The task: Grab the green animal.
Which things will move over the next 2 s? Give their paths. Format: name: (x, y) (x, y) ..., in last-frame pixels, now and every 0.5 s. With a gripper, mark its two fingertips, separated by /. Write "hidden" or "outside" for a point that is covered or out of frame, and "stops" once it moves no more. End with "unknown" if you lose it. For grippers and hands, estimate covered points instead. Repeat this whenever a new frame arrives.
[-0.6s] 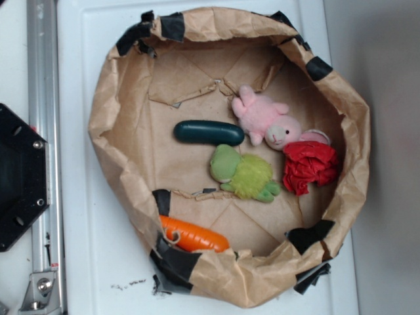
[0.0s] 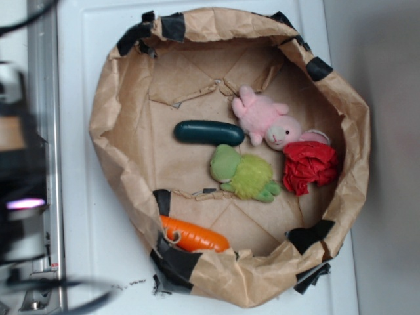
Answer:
pink plush bunny: (270, 121) (270, 121) (273, 119) (280, 115) (286, 116)
black robot gripper: outside (231, 125)/(247, 73) (231, 157)/(252, 105) (237, 192)/(261, 142) (241, 192)/(260, 150)

